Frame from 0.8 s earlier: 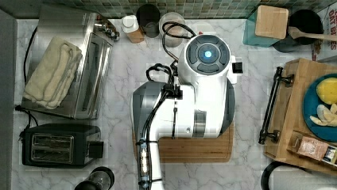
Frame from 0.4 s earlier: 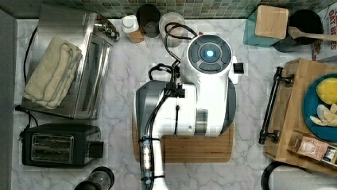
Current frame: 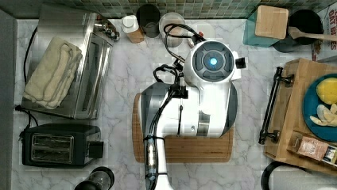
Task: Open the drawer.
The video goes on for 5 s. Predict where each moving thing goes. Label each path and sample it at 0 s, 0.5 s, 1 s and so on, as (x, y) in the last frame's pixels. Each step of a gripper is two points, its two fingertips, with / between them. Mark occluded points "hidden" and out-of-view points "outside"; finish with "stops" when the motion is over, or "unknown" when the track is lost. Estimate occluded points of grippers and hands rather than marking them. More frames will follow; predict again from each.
gripper: (207, 84)/(185, 68) (220, 82)/(195, 75) (243, 89)/(219, 81) (267, 87)/(242, 81) (281, 92)/(256, 86) (278, 94)/(254, 89) (278, 101)/(254, 97) (282, 100)/(259, 95) (284, 103)/(261, 96) (277, 108)/(257, 99) (271, 110)/(251, 101)

